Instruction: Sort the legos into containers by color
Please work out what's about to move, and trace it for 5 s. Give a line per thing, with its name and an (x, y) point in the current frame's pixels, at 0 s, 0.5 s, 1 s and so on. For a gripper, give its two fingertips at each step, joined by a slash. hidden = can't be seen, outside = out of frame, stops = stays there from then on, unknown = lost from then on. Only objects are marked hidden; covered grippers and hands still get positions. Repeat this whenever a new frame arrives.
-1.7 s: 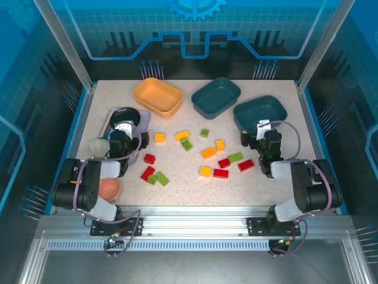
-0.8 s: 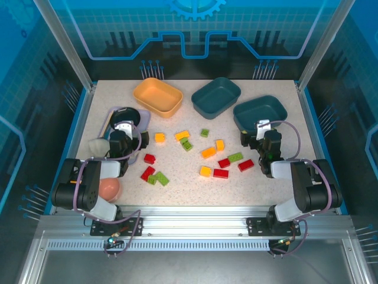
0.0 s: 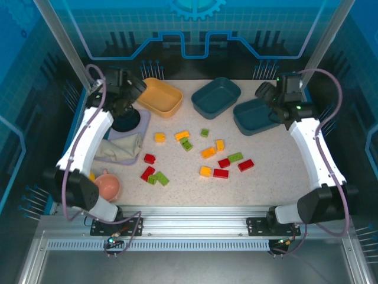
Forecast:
orange container: (158, 98) (158, 98) (158, 98) (159, 98) (164, 102) (176, 113) (176, 117) (171, 117) stops
teal container: (216, 98) (216, 98) (216, 98) (217, 101) (220, 109) (222, 115) (214, 119) (208, 121) (206, 122) stops
teal container: (260, 115) (260, 115) (259, 115) (259, 113) (261, 110) (261, 111) (252, 109) (245, 110) (244, 114) (243, 118) (243, 125)
small yellow lego brick: (159, 137) (159, 137) (159, 137) (159, 137) (159, 137) (159, 137) (158, 138) (153, 139) (152, 139) (152, 139) hidden
long yellow lego brick: (182, 135) (182, 135) (182, 135) (182, 135) (182, 135) (183, 139) (183, 142) (179, 143) (177, 143) (177, 143) hidden
small green lego brick: (184, 141) (184, 141) (184, 141) (184, 141) (184, 141) (186, 144) (187, 146) (184, 148) stops
small green lego brick: (204, 133) (204, 133) (204, 133) (204, 133) (204, 134) (204, 135) (196, 139) (190, 141) (188, 142) (187, 142) hidden
robot's left gripper: (125, 103)/(139, 86) (152, 103)/(161, 94) (163, 106)/(169, 100) (163, 107)/(169, 102) (165, 109)/(170, 106) (178, 132)/(179, 132) (169, 128)/(171, 128) (168, 122)/(173, 122) (173, 129)/(180, 126) (168, 138)/(176, 133) (177, 151)/(188, 148)
robot's right gripper: (264, 91)/(279, 103) (237, 102)/(250, 111) (231, 101)/(243, 110) (229, 105)/(237, 110) (236, 110)/(238, 111) (238, 113)/(239, 114) (229, 116)/(231, 116) (220, 124)/(231, 125) (238, 115)/(246, 118) (233, 137)/(239, 138) (244, 143)/(258, 148)

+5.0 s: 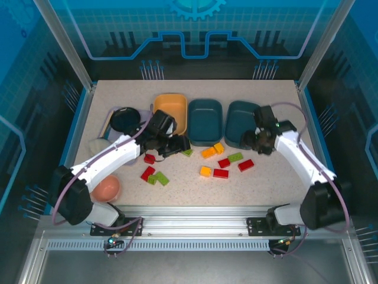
long red lego brick: (246, 165) (247, 166) (247, 162) (244, 140) (242, 127) hidden hidden hidden hidden hidden hidden
small green lego brick: (152, 179) (152, 179) (152, 179) (152, 179) (152, 179) (152, 179) (152, 179) hidden hidden hidden (171, 116)
robot's left gripper: (177, 152)/(188, 148) (179, 159)/(191, 155) (180, 159)/(191, 154) (182, 149)/(193, 144) (155, 171)/(168, 163) (143, 192)/(152, 177) (149, 186)/(154, 174) (149, 186)/(153, 179) (148, 172)/(152, 165) (163, 120)/(168, 115) (166, 123)/(174, 117)
robot's right gripper: (244, 144)/(258, 149) (243, 159)/(254, 169) (245, 165)/(249, 169) (245, 129)/(249, 131) (236, 127)/(247, 131) (214, 135)/(228, 135) (209, 148)/(222, 148) (209, 147)/(221, 148) (197, 147)/(206, 148) (204, 135)/(214, 136) (215, 134)/(227, 137)

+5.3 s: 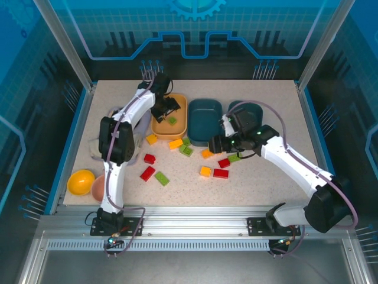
small yellow lego brick: (206, 172) (206, 172) (206, 168) (206, 146) (205, 124) stops
long green lego brick: (162, 178) (162, 178) (162, 178) (162, 178) (162, 178) (162, 178) (162, 178) (165, 171) (164, 118) (162, 126) hidden
robot's left gripper: (164, 120)/(175, 112) (155, 147)/(170, 137) (149, 164)/(164, 153) (155, 160)/(169, 149) (155, 160)/(169, 148) (151, 174)/(165, 162) (158, 184)/(170, 174) (162, 175)/(168, 170) (162, 121)/(167, 116) (159, 127)/(169, 120) (162, 122)/(174, 114)
robot's right gripper: (211, 147)/(224, 146) (199, 174)/(211, 164) (204, 174)/(208, 170) (202, 134)/(207, 132) (200, 125)/(209, 124) (195, 123)/(206, 120) (195, 167)/(205, 163) (206, 164)/(219, 160) (214, 169)/(234, 170) (211, 173)/(231, 177) (216, 174)/(228, 175)

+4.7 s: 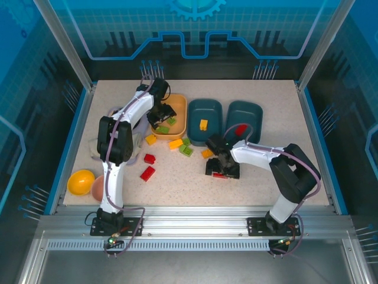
long red lego brick: (221, 173) hidden (240, 134) (240, 137) (240, 139) hidden hidden hidden hidden hidden hidden
robot's left gripper: (159, 127)/(171, 119) (159, 124)/(174, 115) (161, 159)/(177, 152) (152, 169)/(169, 161) (154, 169)/(169, 161) (172, 161)/(183, 150) (177, 154)/(185, 144) (178, 153)/(184, 147) (171, 159)/(181, 148) (174, 159)/(181, 153) (169, 139)/(174, 135)
robot's right gripper: (211, 174)/(230, 176) (214, 169)/(226, 171) (234, 133)/(246, 135) (235, 140)/(246, 141) (231, 133)/(247, 135) (222, 145)/(238, 145) (218, 153)/(233, 154) (218, 153)/(233, 154) (218, 153)/(233, 154) (216, 153)/(231, 154) (199, 152)/(212, 149)

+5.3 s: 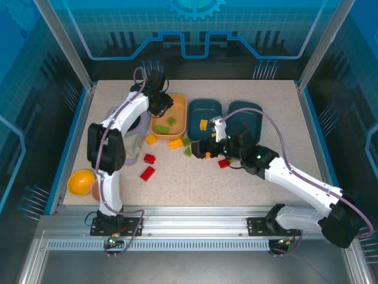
small red lego brick: (224, 163) (224, 163) hidden (224, 163) (224, 163) (225, 163) (229, 160) (236, 152) (244, 141) (252, 131) (252, 131)
robot's left gripper: (165, 111)/(169, 108) (168, 117)/(175, 111) (146, 115)/(158, 103) (142, 177)/(154, 166) (148, 172)/(160, 161) (156, 164)/(167, 153) (162, 160)/(172, 150) (173, 144)/(183, 134) (176, 141)/(187, 131) (167, 148)/(180, 138) (145, 147)/(155, 138)
robot's right gripper: (192, 144)/(208, 138) (189, 136)/(206, 132) (162, 164)/(175, 150) (210, 164)/(228, 159) (221, 157)/(238, 167) (222, 156)/(232, 168) (225, 164)/(229, 169) (243, 126)/(248, 130) (246, 133)/(253, 136) (231, 115)/(246, 119) (202, 158)/(218, 152)

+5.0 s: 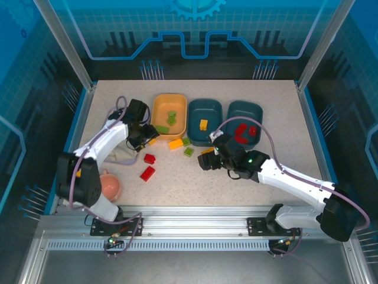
small yellow lego brick: (151, 140) (151, 140) (151, 140) (151, 140) (151, 141) hidden hidden hidden (201, 138) stops
robot's left gripper: (144, 147)/(155, 138) (146, 141)/(157, 137) (143, 144)/(156, 138) (145, 133)/(159, 134) (148, 138)/(160, 142) (152, 145)/(158, 146) (160, 139)/(166, 139) (200, 128)/(206, 128) (194, 134)/(208, 134) (134, 151)/(150, 141) (117, 175)/(131, 163)
robot's right gripper: (202, 157)/(218, 151) (199, 158)/(215, 152) (199, 158)/(214, 153) (200, 159)/(216, 154) (202, 159)/(218, 156) (201, 159)/(217, 156) (198, 148)/(214, 143) (219, 124)/(237, 125) (221, 132)/(239, 133) (173, 162)/(189, 152) (146, 162)/(159, 151)

